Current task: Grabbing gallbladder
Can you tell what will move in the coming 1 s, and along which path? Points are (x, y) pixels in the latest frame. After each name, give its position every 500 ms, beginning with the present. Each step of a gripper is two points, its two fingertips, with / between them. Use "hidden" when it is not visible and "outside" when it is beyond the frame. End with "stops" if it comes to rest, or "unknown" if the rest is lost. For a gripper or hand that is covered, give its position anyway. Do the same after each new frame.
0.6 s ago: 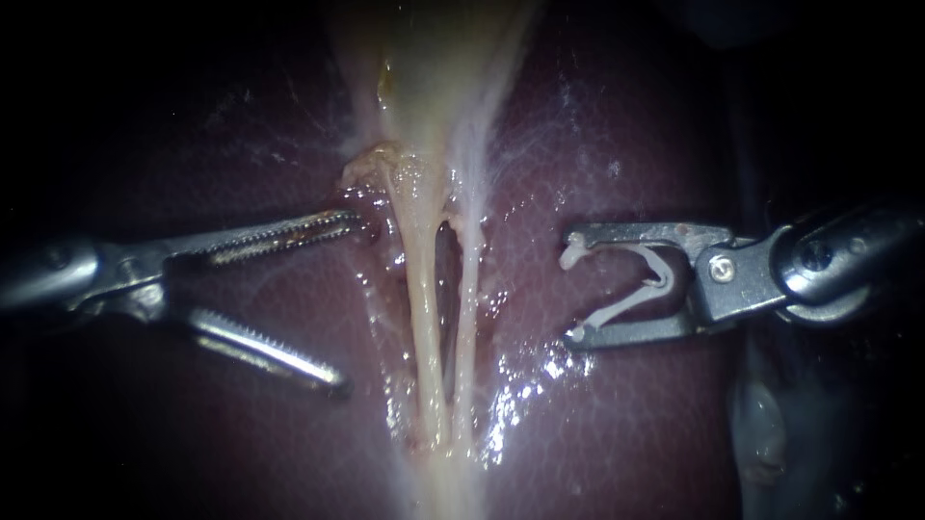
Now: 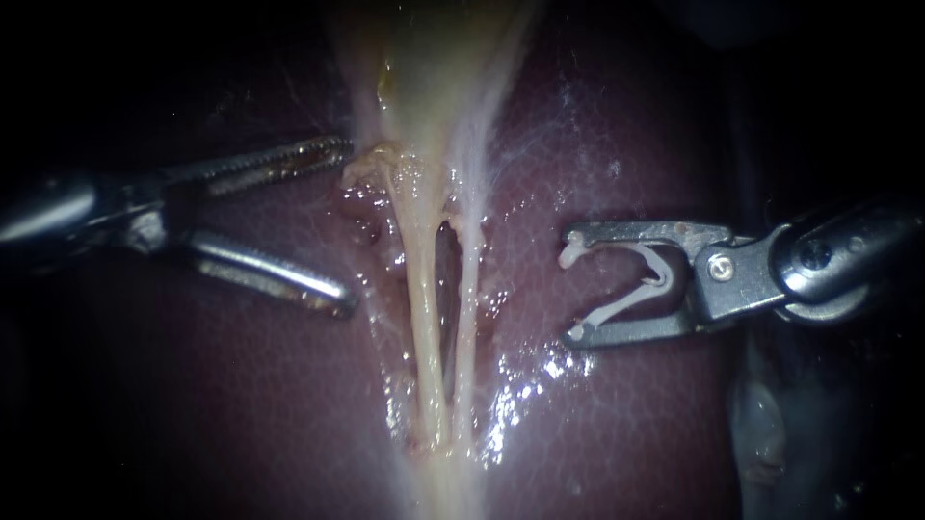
left gripper: (351, 147)/(350, 305) (363, 105)/(374, 230) (398, 139)/(398, 179)

